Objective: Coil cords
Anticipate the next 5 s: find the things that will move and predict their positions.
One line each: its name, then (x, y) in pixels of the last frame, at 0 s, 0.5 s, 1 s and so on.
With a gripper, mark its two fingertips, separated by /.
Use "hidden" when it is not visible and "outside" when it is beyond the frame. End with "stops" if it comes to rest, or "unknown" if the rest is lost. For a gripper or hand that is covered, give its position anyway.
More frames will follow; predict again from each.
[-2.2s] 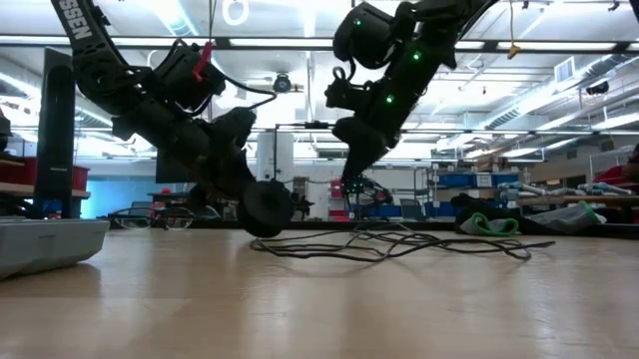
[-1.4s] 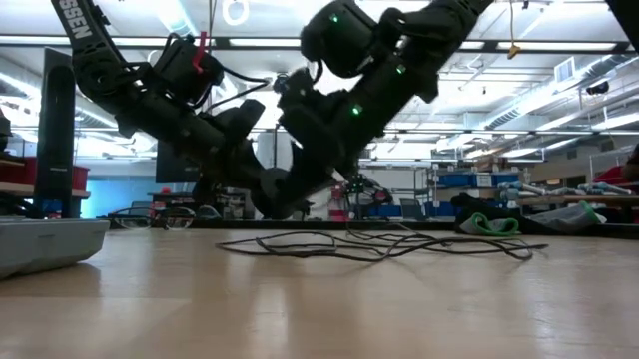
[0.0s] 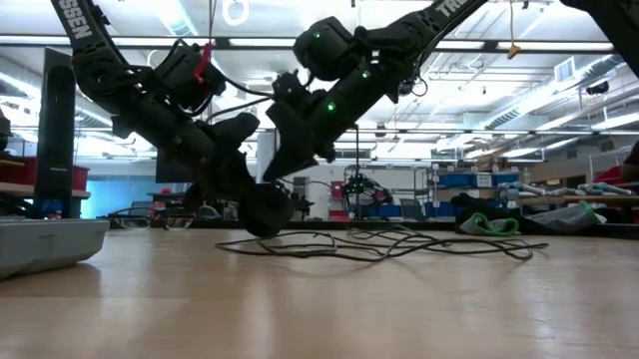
black cord spool: (265, 210) (264, 211) (259, 212) (254, 214) (254, 211) (238, 209) (248, 197) (259, 184) (266, 175) (264, 178) (253, 191)
robot's left gripper: (266, 205)/(266, 205) (265, 205)/(265, 205) (252, 218)/(252, 218) (251, 220)/(251, 220) (256, 206)/(256, 206) (242, 200)/(242, 200) (236, 205)/(236, 205) (258, 183)/(258, 183) (268, 167)/(268, 167) (269, 165)/(269, 165) (250, 190)/(250, 190)
robot's right gripper: (266, 180)/(266, 180) (307, 213)/(308, 213) (316, 219)/(318, 219) (333, 206)/(334, 205) (331, 191)/(332, 191) (309, 185)/(310, 185) (315, 191)/(316, 191) (319, 203)/(319, 203) (287, 212)/(287, 212) (290, 211)/(290, 211) (300, 220)/(304, 221)

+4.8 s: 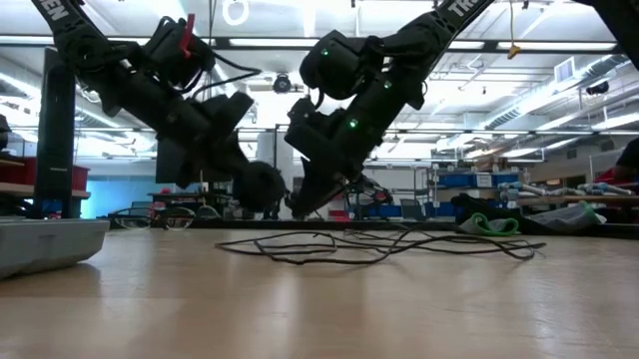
black cord spool: (259, 185) (246, 200) (256, 192) (263, 182) (270, 172) (255, 191) (246, 200) (241, 205) (237, 207) (235, 208) (244, 199)
robot's left gripper: (259, 180)/(259, 180) (248, 192)/(248, 192) (256, 183)/(256, 183) (270, 164)/(270, 164) (268, 165)/(268, 165) (256, 184)/(256, 184) (248, 190)/(248, 190) (243, 196)/(243, 196) (246, 192)/(246, 192) (237, 199)/(237, 199) (246, 190)/(246, 190)
robot's right gripper: (295, 216)/(296, 216) (309, 224)/(313, 223) (306, 223)/(306, 223) (293, 214)/(293, 214) (250, 170)/(250, 170) (265, 166)/(265, 166) (314, 208)/(316, 208) (388, 211)/(390, 210) (363, 154)/(366, 158) (283, 200)/(290, 199) (275, 209)/(291, 206)

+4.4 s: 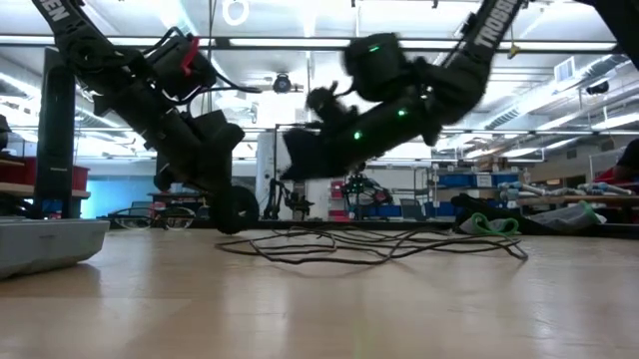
black cord spool: (234, 209) (242, 201) (251, 192) (258, 182) (259, 167) (262, 162) (257, 173) (249, 186) (244, 191) (240, 185) (232, 176)
robot's left gripper: (237, 199)/(237, 199) (243, 194)/(243, 194) (255, 180)/(255, 180) (261, 172)/(261, 172) (258, 158)/(258, 158) (263, 151)/(263, 151) (259, 162)/(259, 162) (247, 181)/(247, 181) (247, 182)/(247, 182) (246, 171)/(246, 171) (233, 170)/(233, 170)
robot's right gripper: (281, 182)/(287, 182) (273, 201)/(289, 199) (283, 219)/(291, 217) (299, 233)/(300, 233) (298, 236)/(298, 236) (249, 197)/(249, 197) (243, 174)/(243, 174) (260, 170)/(260, 170) (291, 194)/(293, 194) (304, 217)/(308, 216) (311, 231)/(315, 230)

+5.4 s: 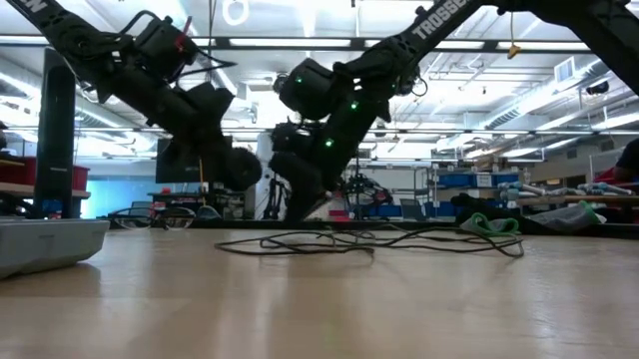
black cord spool: (239, 169) (253, 146) (251, 152) (247, 162) (241, 171) (240, 173) (241, 174) (228, 186) (216, 199) (219, 196) (225, 189)
long black cord: (361, 240) (361, 240) (357, 241) (344, 238) (335, 234) (333, 232) (335, 233) (342, 237) (350, 241) stops
robot's left gripper: (242, 158)/(242, 158) (255, 140)/(255, 140) (251, 140)/(251, 140) (248, 158)/(248, 158) (249, 164)/(249, 164) (246, 169)/(246, 169) (246, 167)/(246, 167) (235, 181)/(235, 181) (223, 192)/(223, 192) (223, 191)/(223, 191) (233, 182)/(233, 182)
robot's right gripper: (285, 227)/(285, 227) (278, 234)/(279, 234) (234, 209)/(234, 209) (206, 145)/(206, 145) (231, 140)/(231, 140) (227, 134)/(227, 134) (250, 157)/(250, 157) (300, 211)/(303, 214) (347, 234)/(351, 237) (359, 153)/(365, 160) (290, 157)/(298, 163)

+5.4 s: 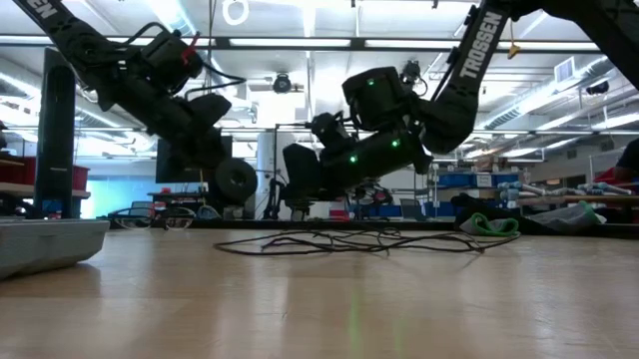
black cord spool: (233, 181) (237, 176) (241, 168) (231, 177) (225, 185) (218, 193) (208, 199) (199, 206) (194, 209) stops
robot's left gripper: (240, 174)/(240, 174) (242, 172)/(242, 172) (254, 154)/(254, 154) (239, 172)/(239, 172) (232, 182)/(232, 182) (225, 190)/(225, 190) (217, 199)/(217, 199) (214, 200)/(214, 200) (208, 204)/(208, 204) stops
robot's right gripper: (280, 195)/(290, 197) (287, 207)/(292, 208) (251, 223)/(251, 223) (203, 190)/(203, 190) (200, 165)/(200, 165) (221, 162)/(221, 162) (254, 193)/(256, 194) (273, 215)/(278, 217) (298, 228)/(304, 230) (316, 185)/(318, 186) (348, 116)/(348, 116)

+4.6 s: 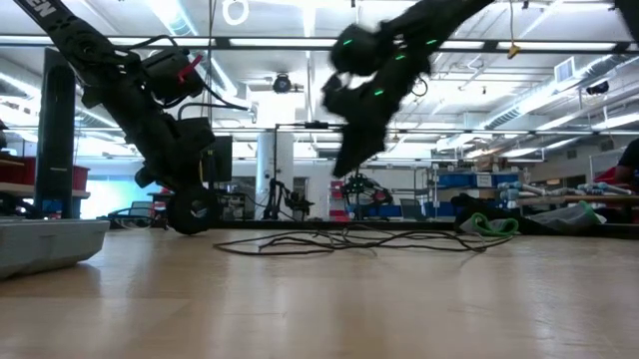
black cord spool: (193, 210) (195, 209) (197, 207) (199, 206) (212, 196) (235, 172) (244, 162) (234, 176) (223, 186) (221, 189) (225, 185)
long black cord: (349, 238) (349, 238) (349, 238) (349, 238) (349, 238) (348, 239) (341, 237) (334, 233) (338, 236) stops
robot's left gripper: (207, 205)/(207, 205) (209, 203)/(209, 203) (211, 202)/(211, 202) (212, 201)/(212, 201) (221, 194)/(221, 194) (249, 164)/(249, 164) (254, 154)/(254, 154) (241, 174)/(241, 174) (231, 185)/(231, 185) (234, 183)/(234, 183) (235, 181)/(235, 181)
robot's right gripper: (335, 175)/(337, 176) (332, 130)/(332, 131) (279, 195)/(282, 196) (282, 207)/(290, 208) (289, 214)/(289, 214) (280, 211)/(280, 211) (241, 162)/(241, 162) (254, 153)/(254, 153) (266, 179)/(268, 180) (260, 198)/(270, 201) (258, 224)/(264, 224)

